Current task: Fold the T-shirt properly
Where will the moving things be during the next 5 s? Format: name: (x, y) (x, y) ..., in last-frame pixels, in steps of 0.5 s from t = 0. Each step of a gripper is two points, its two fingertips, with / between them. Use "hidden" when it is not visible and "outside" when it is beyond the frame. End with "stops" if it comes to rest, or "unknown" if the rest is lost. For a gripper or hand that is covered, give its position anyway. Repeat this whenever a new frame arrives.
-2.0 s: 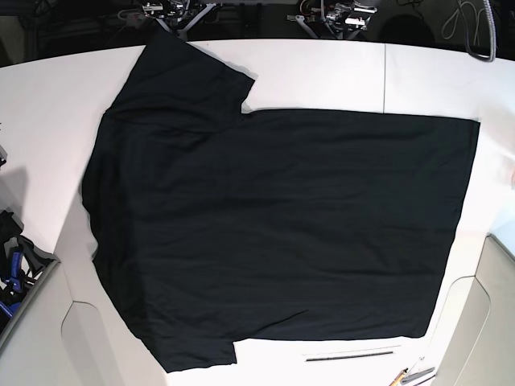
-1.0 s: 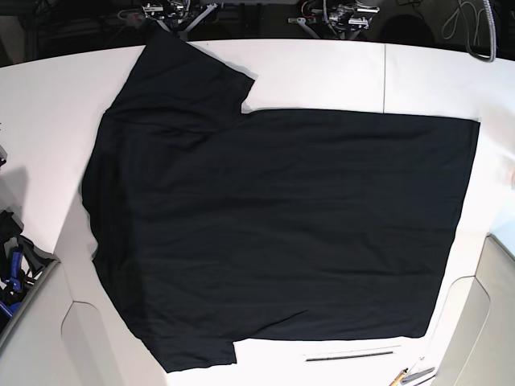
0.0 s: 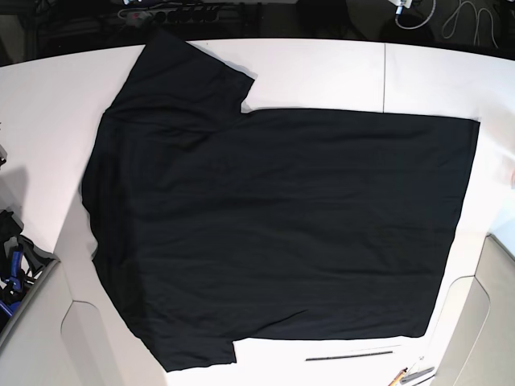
robot's left gripper: outside outside (425, 32)/(425, 32) (423, 54)/(422, 54) (428, 61)/(417, 58) (428, 63)/(417, 60) (431, 85)/(418, 81) (465, 140)/(448, 138) (488, 145)/(474, 149) (468, 136)/(458, 142) (460, 135)/(459, 135)
robot's right gripper: outside outside (96, 63)/(96, 63) (41, 130)/(35, 128) (87, 126)/(70, 117) (112, 140)/(97, 132) (111, 132)/(110, 131) stops

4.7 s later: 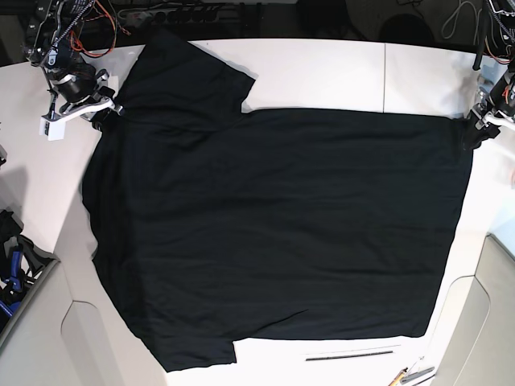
black T-shirt: (264, 211) (264, 211) (262, 201) (266, 174) (266, 179) (262, 189) (262, 198) stops
robot's left gripper: (467, 136)/(456, 141) (460, 134)/(459, 134) (478, 122)/(478, 123) (506, 106)/(505, 106) (513, 135)/(513, 135) (495, 158)/(494, 158) (502, 155)/(501, 155) (501, 155)/(501, 155) (505, 155)/(497, 156) stops
robot's right gripper: (111, 131)/(110, 131) (109, 129)/(109, 129) (92, 124)/(91, 124) (90, 78)/(89, 78) (84, 105)/(83, 105) (101, 159)/(100, 158) (118, 180)/(117, 180) (117, 189)/(116, 189) (119, 200)/(105, 198) (92, 162)/(77, 160) (121, 95)/(107, 93)

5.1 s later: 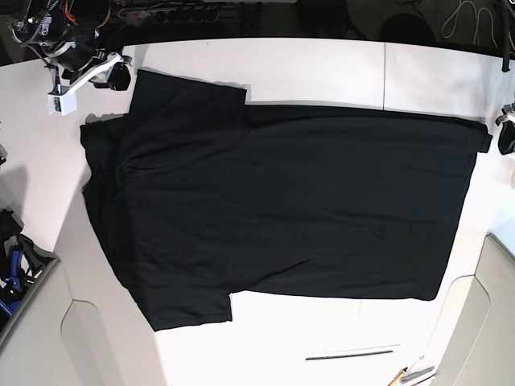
robot's left gripper: (506, 155)/(497, 156) (506, 155)/(497, 156) (506, 155)/(497, 156) (506, 155)/(497, 156) (506, 155)/(497, 156) (505, 154)/(497, 156) (505, 155)/(497, 156) (505, 155)/(497, 156) (505, 155)/(497, 156) (500, 164)/(496, 164) (458, 156)/(457, 156)
robot's right gripper: (124, 91)/(110, 89) (147, 88)/(134, 86) (152, 94)/(132, 93) (141, 105)/(120, 102) (164, 92)/(146, 89) (169, 79)/(167, 79) (185, 142)/(185, 142) (187, 227)/(186, 227) (202, 230)/(183, 233) (142, 221)/(142, 221) (109, 182)/(109, 182)

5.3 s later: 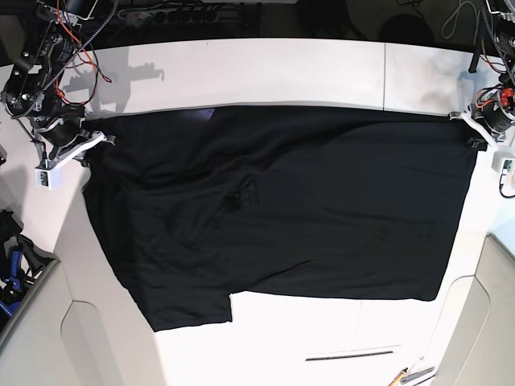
black T-shirt: (267, 206) (267, 195) (262, 172) (261, 169) (260, 166) stops
robot's left gripper: (459, 147)/(458, 147) (456, 125)/(456, 125) (457, 95)/(456, 95) (456, 84)/(455, 84) (458, 115)/(447, 111) (458, 118)/(448, 114) (458, 118)/(446, 113) (459, 123)/(447, 118) (471, 168)/(459, 165) (454, 212)/(442, 210) (447, 266)/(436, 269)
robot's right gripper: (98, 168)/(97, 168) (97, 128)/(97, 128) (82, 110)/(82, 110) (82, 106)/(82, 106) (59, 151)/(58, 151) (45, 224)/(24, 221) (108, 250)/(87, 244) (110, 244)/(97, 241) (107, 242)/(106, 242) stops

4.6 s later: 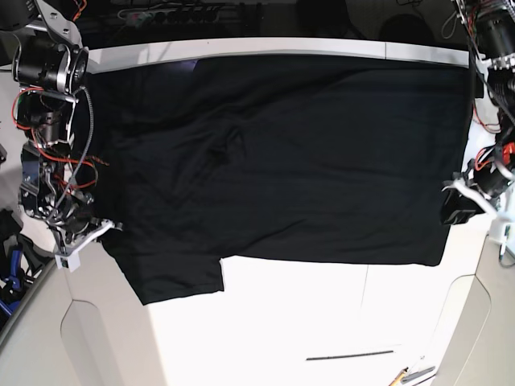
black T-shirt: (260, 165) (260, 165) (260, 165) (261, 165) (263, 165) (269, 148) (269, 126) (267, 116) stops
robot's left gripper: (447, 226)/(435, 225) (449, 273)/(438, 277) (450, 243)/(433, 249) (431, 248)/(417, 253) (438, 255)/(436, 256) (453, 234)/(451, 234) (457, 185)/(456, 185) (463, 171)/(456, 172) stops
robot's right gripper: (108, 243)/(107, 243) (108, 243)/(107, 243) (108, 243)/(107, 243) (108, 243)/(107, 243) (110, 245)/(109, 244) (108, 211)/(107, 211) (76, 169)/(75, 169) (79, 153)/(67, 153) (76, 173)/(60, 174) (69, 213)/(54, 213) (127, 208)/(108, 206)

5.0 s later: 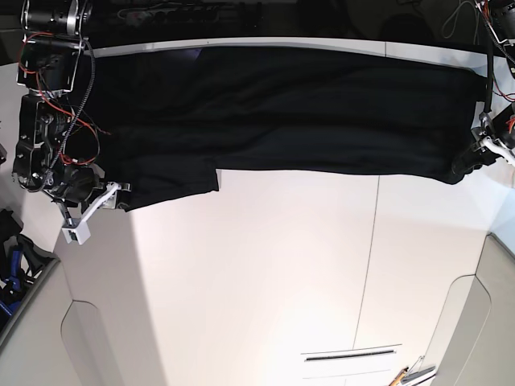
robot's left gripper: (464, 171)/(454, 173) (464, 172)/(454, 174) (464, 171)/(454, 174) (465, 172)/(455, 174) (466, 174)/(456, 176) (466, 176)/(456, 178) (478, 177)/(469, 181) (491, 155)/(480, 160) (489, 130)/(477, 138) (471, 130)/(461, 138) (458, 137)/(448, 143)
robot's right gripper: (127, 208)/(108, 206) (148, 199)/(147, 199) (166, 159)/(165, 159) (175, 109)/(174, 110) (195, 108)/(174, 119) (186, 139)/(164, 151) (178, 146)/(155, 158) stops

